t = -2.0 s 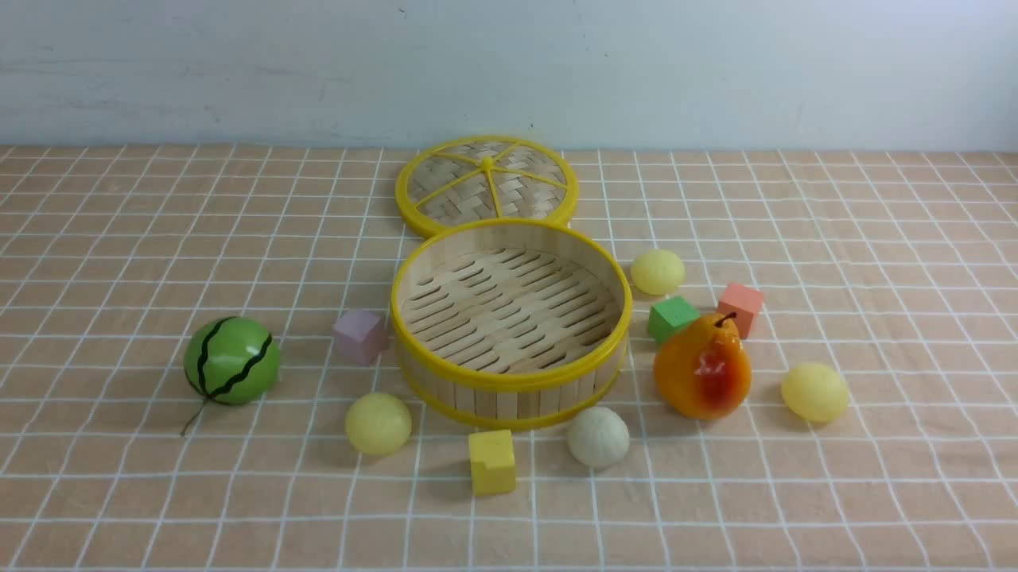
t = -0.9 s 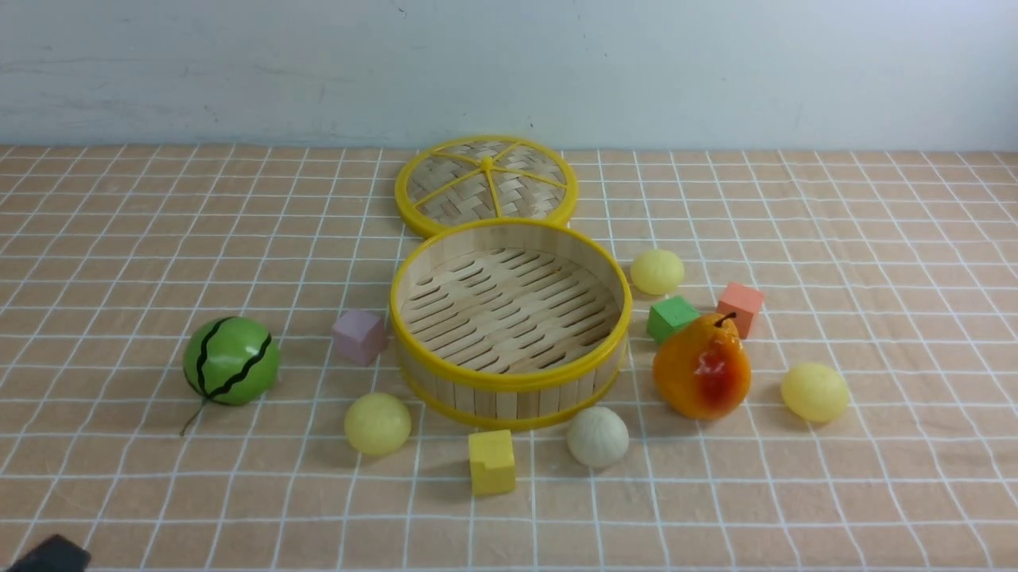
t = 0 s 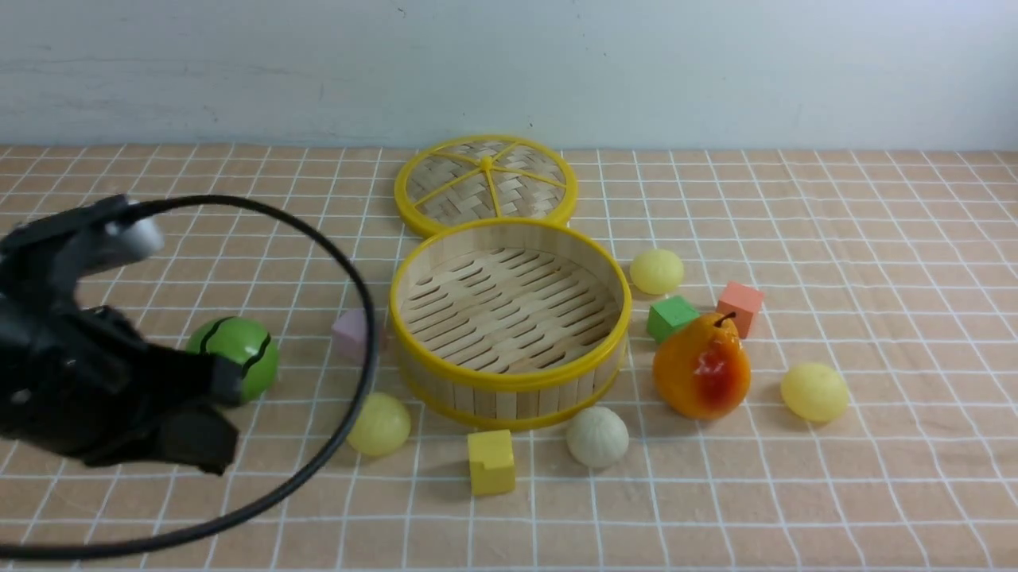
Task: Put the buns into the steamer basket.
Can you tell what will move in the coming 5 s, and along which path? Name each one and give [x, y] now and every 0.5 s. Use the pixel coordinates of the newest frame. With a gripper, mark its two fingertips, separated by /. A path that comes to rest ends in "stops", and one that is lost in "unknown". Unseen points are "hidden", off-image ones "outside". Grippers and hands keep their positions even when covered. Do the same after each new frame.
yellow bun: [377, 424] [377, 424] [376, 425] [375, 426] [377, 373] [444, 316] stops
robot's left gripper: [222, 451]/[222, 451] [368, 402]/[369, 402] [380, 378]/[412, 387] [380, 400]/[408, 409] [387, 356]/[387, 356] [451, 294]/[453, 294] [437, 240]/[491, 250] [369, 33]/[369, 33] [197, 381]/[197, 381] [109, 420]/[109, 420] [113, 425]/[113, 425]

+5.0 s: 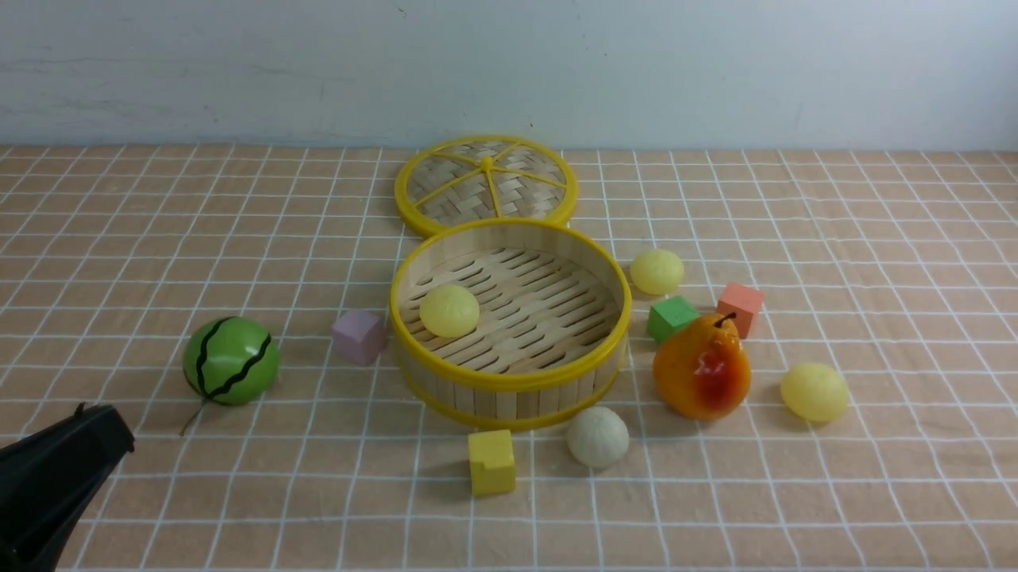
white bun: [598, 437] [598, 437] [598, 437] [598, 437] [598, 437] [598, 437] [602, 426] [587, 366] [528, 314] [515, 345] [515, 345]
robot's right gripper: outside [962, 566]/[974, 566] [727, 457]/[733, 455] [580, 418]/[624, 401] [567, 429]/[601, 414] [582, 423]/[590, 419] [594, 404]/[595, 403] [582, 326]/[583, 326] [518, 298]/[519, 298] [506, 296]/[536, 282] [814, 326]/[858, 316]

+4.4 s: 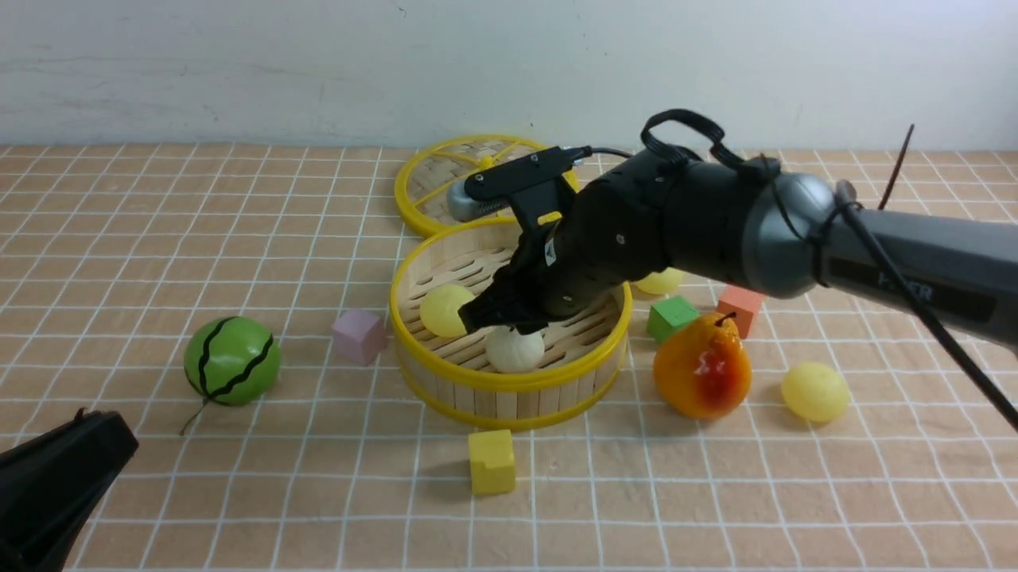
yellow bun: [814, 391] [814, 391] [814, 391] [814, 391] [816, 392] [736, 283] [614, 289] [581, 310] stops
robot's right gripper: [505, 315]/[525, 305] [776, 281]/[819, 267] [813, 336]/[852, 339] [798, 371]/[835, 371] [813, 371]/[821, 371] [778, 265]/[781, 265] [599, 257]/[602, 256] [568, 298]/[595, 292] [676, 226]/[723, 216] [661, 249]/[699, 243] [646, 238]/[684, 233]

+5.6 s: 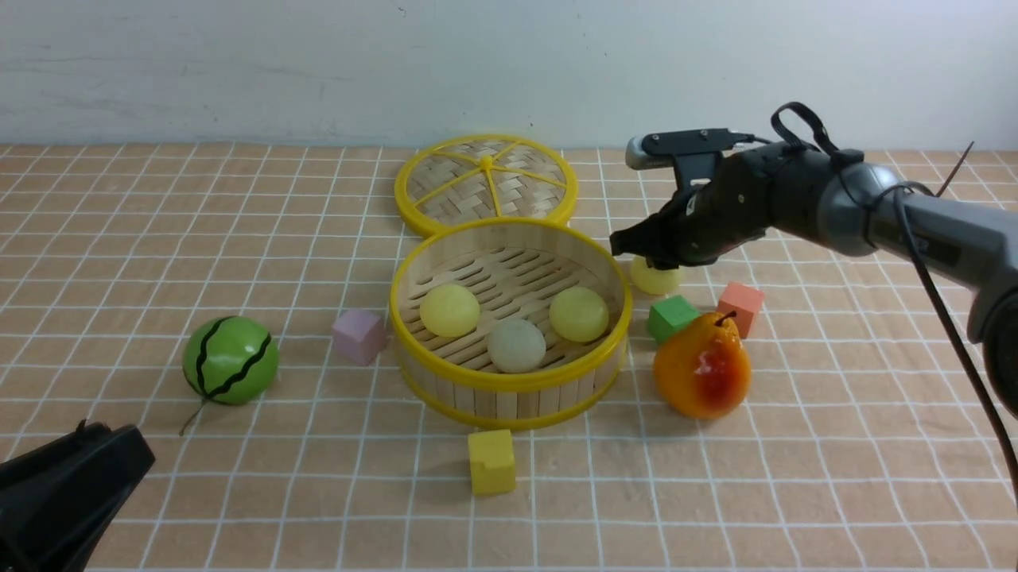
yellow bun: [657, 272] [663, 194] [517, 249] [519, 281] stops
robot's left gripper: [111, 441]/[139, 445] [111, 442]/[140, 446] [110, 443]/[141, 447] [109, 443]/[142, 447] [109, 443]/[142, 447] [110, 443]/[143, 448] [110, 444]/[144, 449] [110, 444]/[144, 449] [115, 451]/[148, 456] [115, 451]/[148, 456] outside
robot's right gripper: [651, 256]/[665, 254] [659, 174]/[661, 174] [518, 227]/[521, 226] [502, 244]/[547, 234] [726, 220]/[747, 215] [939, 391]/[939, 391] outside outside outside stops

